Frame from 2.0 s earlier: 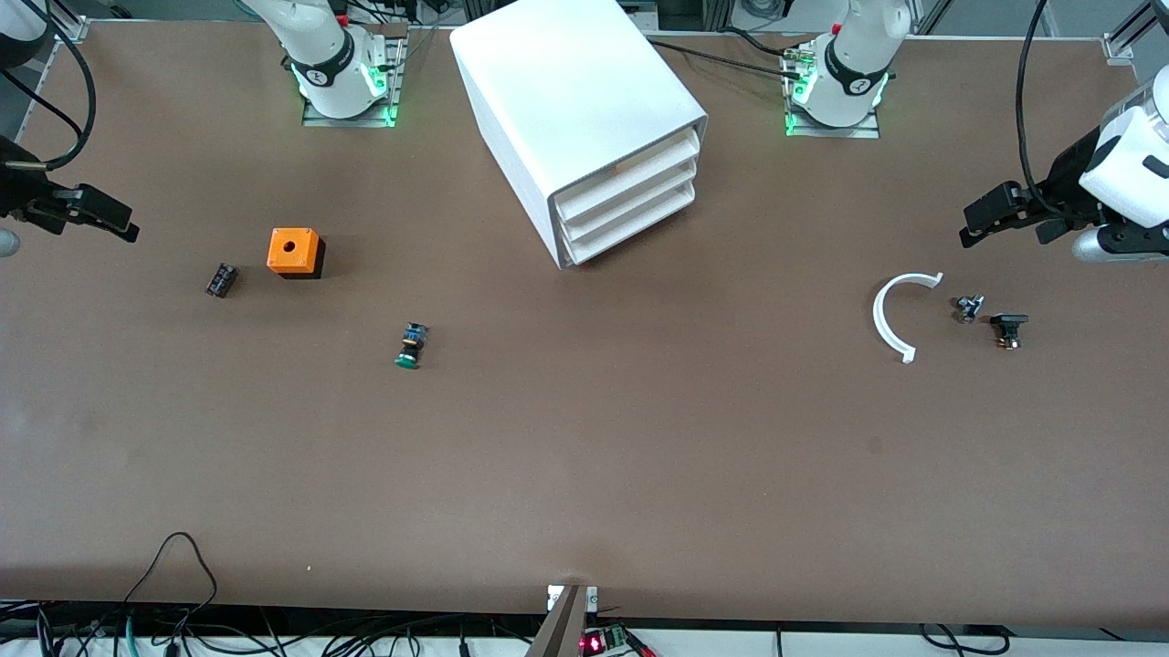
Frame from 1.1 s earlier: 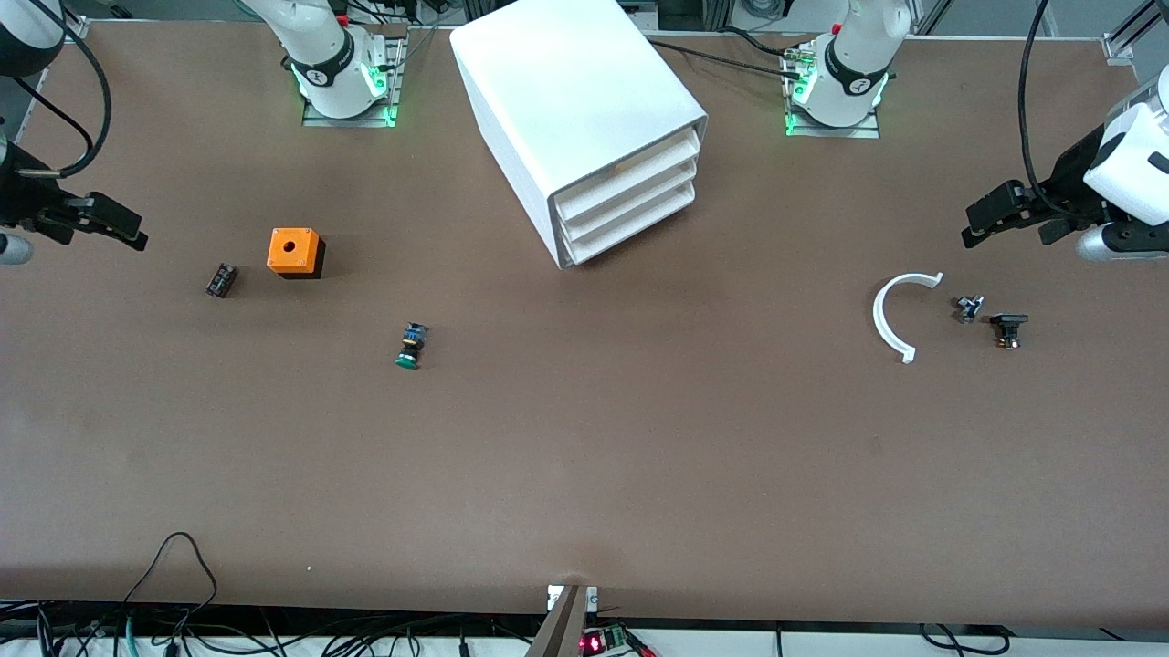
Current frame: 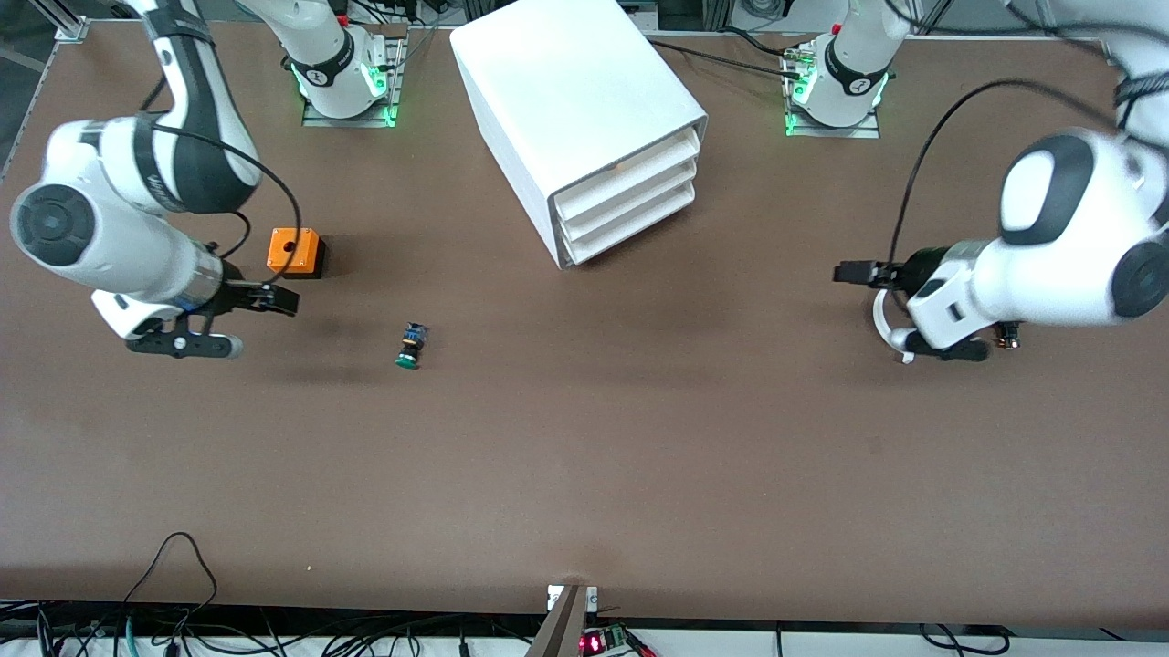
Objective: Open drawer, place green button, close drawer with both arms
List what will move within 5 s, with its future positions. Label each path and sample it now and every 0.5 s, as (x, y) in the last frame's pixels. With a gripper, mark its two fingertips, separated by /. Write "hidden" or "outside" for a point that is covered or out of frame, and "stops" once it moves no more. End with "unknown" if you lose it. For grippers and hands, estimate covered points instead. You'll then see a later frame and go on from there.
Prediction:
green push button: (411, 345) (411, 345) (411, 345) (411, 345) (411, 345) (411, 345) (409, 350) (391, 368) (399, 383) (488, 356) (569, 314)
white drawer: (594, 177) (594, 177) (594, 178) (614, 203) (633, 229) (648, 249) stops
robot's left gripper: (834, 274)/(883, 282) (721, 256)/(749, 263) (664, 212)/(684, 222) (651, 198)/(671, 208) (651, 209)/(659, 213) (707, 277)/(718, 284) (747, 309)/(777, 329) (838, 307)/(880, 338) (961, 252)/(1022, 286) (999, 232)/(1073, 258) (992, 241)/(1069, 252)
robot's right gripper: (233, 306)/(291, 311) (310, 313)/(363, 323) (364, 328)/(414, 329) (375, 329)/(423, 327) (382, 329)/(427, 327) (392, 332)/(424, 331) (401, 336)/(417, 335) (380, 356)/(398, 355) (367, 383)/(387, 376) (469, 357)/(480, 339) (550, 322)/(554, 303)

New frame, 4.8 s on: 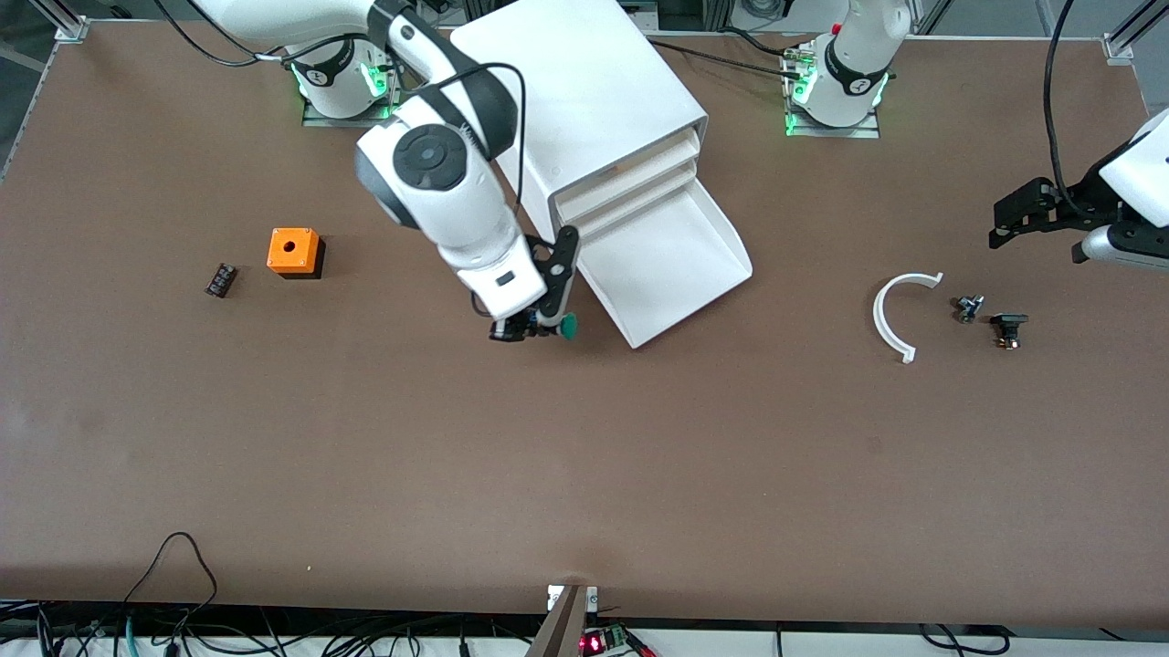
green push button: (552, 327) (605, 286) (631, 248) (645, 250) (651, 255) stops
robot's left gripper: (993, 242)/(1070, 256) (996, 234)/(1074, 245) (997, 234)/(1075, 244) (996, 234)/(1075, 244) (996, 234)/(1074, 244) (994, 234)/(1073, 244) (984, 243)/(1061, 255) (870, 314)/(934, 325) (753, 344)/(803, 335) (715, 346)/(756, 327) (709, 331)/(745, 307)
robot's right gripper: (528, 334)/(533, 315) (584, 299)/(583, 281) (615, 263)/(611, 246) (629, 264)/(625, 248) (639, 266)/(635, 250) (643, 277)/(642, 241) (586, 305)/(603, 255) (418, 376)/(475, 335) (319, 366)/(386, 358) (231, 347)/(292, 364) (101, 309)/(168, 332)

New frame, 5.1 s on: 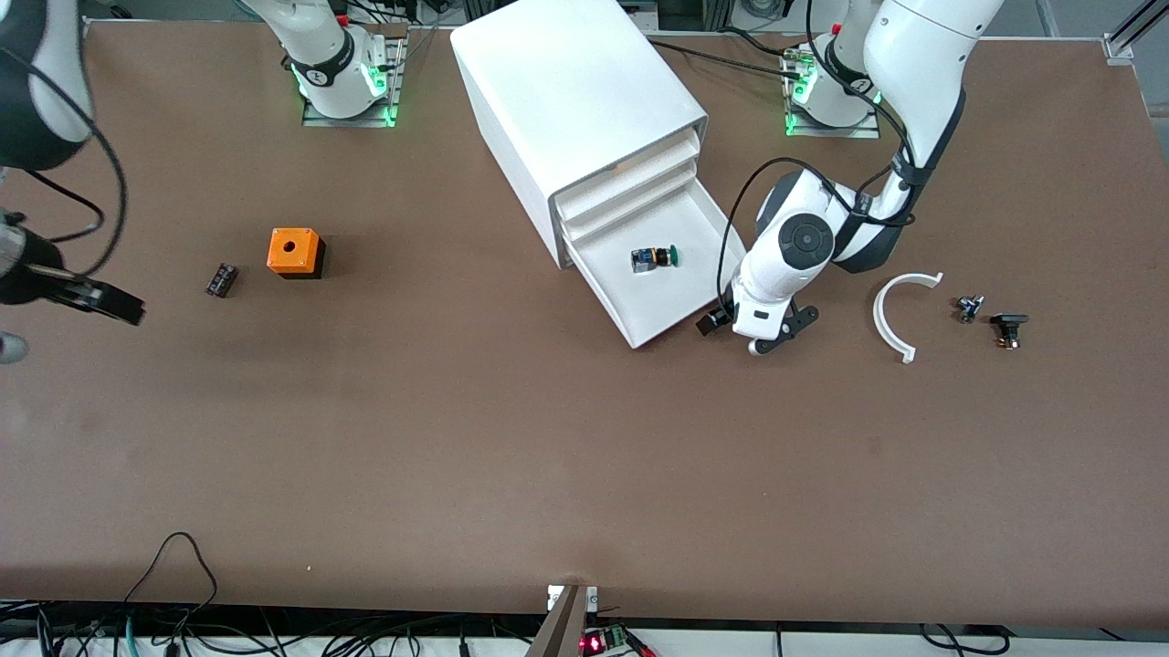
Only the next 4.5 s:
green push button: (654, 257) (637, 237) hidden hidden hidden hidden hidden hidden hidden hidden
white drawer: (652, 256) (635, 235) (604, 189) (593, 176) stops
robot's left gripper: (706, 327)/(742, 303) (678, 296)/(717, 274) (645, 253)/(688, 236) (633, 230)/(677, 217) (636, 237)/(681, 223) (722, 309)/(768, 286) (826, 287)/(888, 274) (941, 246)/(1016, 243) (964, 244)/(1039, 243) (973, 245)/(1048, 244)
robot's right gripper: (62, 294)/(133, 315) (50, 248)/(121, 264) (58, 221)/(128, 231) (75, 204)/(143, 213) stops

